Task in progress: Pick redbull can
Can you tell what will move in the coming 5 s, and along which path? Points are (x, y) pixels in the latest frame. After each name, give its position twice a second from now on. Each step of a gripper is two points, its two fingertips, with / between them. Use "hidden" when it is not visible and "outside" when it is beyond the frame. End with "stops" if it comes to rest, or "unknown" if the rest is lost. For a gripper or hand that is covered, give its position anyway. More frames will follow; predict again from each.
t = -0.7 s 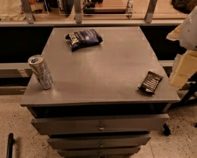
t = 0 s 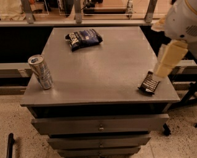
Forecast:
robot gripper: (157, 79)/(152, 28) (117, 62)/(108, 12) (96, 56)/(84, 4) (96, 55)/(84, 2) (84, 50)/(77, 1) (66, 43)/(65, 0) (61, 44)/(61, 1) (60, 51)/(61, 6) (54, 59)/(62, 20) (49, 65)/(57, 26) (45, 71)/(51, 33)

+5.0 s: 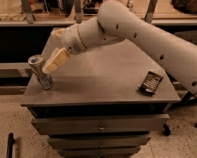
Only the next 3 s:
silver Red Bull can: (41, 72) (41, 72) (41, 72) (41, 72) (40, 70) (38, 67) (36, 64)
robot gripper: (45, 71)/(51, 33) (41, 76)/(47, 39) (39, 80)/(43, 43) (38, 82)/(39, 45) (35, 78)/(36, 47) (31, 72)/(34, 49) (26, 66)/(31, 50)

